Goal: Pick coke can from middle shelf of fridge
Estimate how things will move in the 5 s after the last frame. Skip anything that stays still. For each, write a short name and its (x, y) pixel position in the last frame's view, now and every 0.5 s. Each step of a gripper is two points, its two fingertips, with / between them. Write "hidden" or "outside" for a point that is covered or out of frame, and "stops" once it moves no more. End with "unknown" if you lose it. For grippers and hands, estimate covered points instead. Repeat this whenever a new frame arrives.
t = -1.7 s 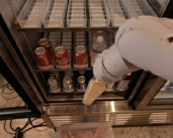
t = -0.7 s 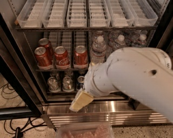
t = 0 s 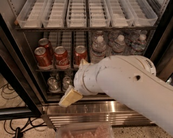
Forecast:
robot gripper with yellow fingers: (61, 105)/(82, 59) (52, 101)/(77, 58) (44, 97)/(72, 58) (37, 94)/(69, 57) (33, 92)/(67, 56) (30, 89)/(65, 56) (22, 85)/(59, 55) (15, 83)/(54, 54) (12, 87)/(53, 56) (15, 87)/(54, 58) (18, 86)/(56, 61)

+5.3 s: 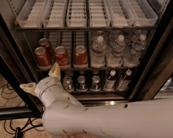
robot gripper with yellow fingers: (20, 86)/(57, 62) (23, 82)/(54, 61) (26, 78)/(52, 61) (25, 77)/(51, 60) (24, 76)/(50, 59) (24, 74)/(50, 58) (25, 72)/(49, 58) (27, 71)/(48, 59) (28, 69)/(48, 58) (28, 67)/(48, 56) (28, 65)/(49, 56)

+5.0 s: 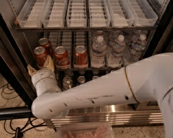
red Coke can: (42, 57) (42, 57) (43, 57) (43, 57) (43, 58) (43, 58) (43, 58) (42, 56) (42, 54) (50, 54) (60, 53)
red Coke can: (46, 48) (46, 48) (46, 48) (46, 49) (46, 49) (46, 49) (46, 49) (46, 49) (45, 51) (44, 56) (43, 57)
robot gripper with yellow fingers: (28, 65)/(49, 56) (31, 64)/(50, 55) (33, 62)/(51, 54) (34, 61)/(52, 54) (35, 61)/(52, 54) (35, 60)/(51, 53) (35, 60)/(51, 53) (33, 58)/(49, 51) (30, 55)/(48, 48) (39, 56)/(56, 48) (49, 55)/(66, 46)

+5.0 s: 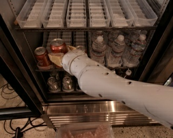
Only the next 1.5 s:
red Coke can: (60, 53) (60, 54) (59, 58) (56, 67)
robot gripper with yellow fingers: (49, 55)/(66, 46) (49, 56)/(66, 47) (48, 60)/(65, 51) (45, 69)/(62, 59)

